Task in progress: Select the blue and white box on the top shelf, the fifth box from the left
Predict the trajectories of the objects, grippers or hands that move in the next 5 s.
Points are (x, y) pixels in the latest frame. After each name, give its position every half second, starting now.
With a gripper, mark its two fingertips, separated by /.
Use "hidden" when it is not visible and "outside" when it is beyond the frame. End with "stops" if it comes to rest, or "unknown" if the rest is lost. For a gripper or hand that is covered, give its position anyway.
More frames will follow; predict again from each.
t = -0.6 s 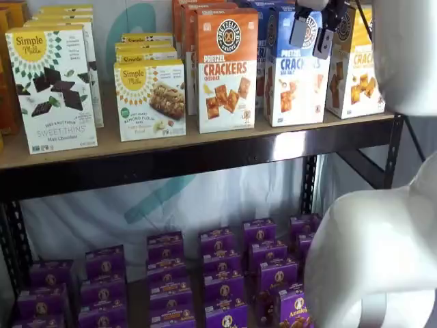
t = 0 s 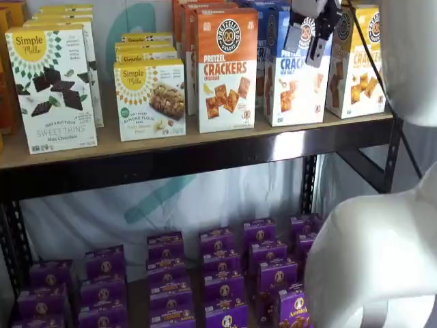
robot gripper: (290, 50)/(313, 65) (290, 37)/(306, 51) (289, 24)/(300, 37) (289, 12)/(293, 23) (290, 15)/(295, 27) (291, 18)/(298, 31) (290, 15)/(298, 29) (293, 18)/(302, 32) (294, 23)/(305, 37) (293, 27)/(304, 41) (291, 28)/(302, 41)

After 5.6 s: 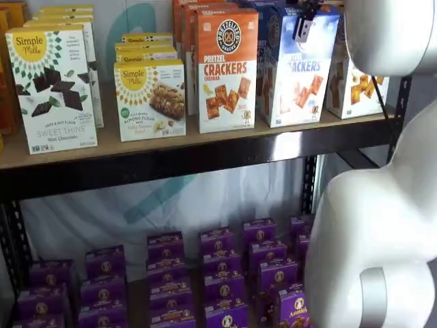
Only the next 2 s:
blue and white pretzel cracker box: (298, 66) (298, 64) (307, 67) (316, 75) (323, 90)
robot gripper: (290, 28)/(300, 40) (294, 23)/(305, 36) (302, 26)/(314, 39) (310, 32)/(322, 46) (316, 44)/(330, 59)

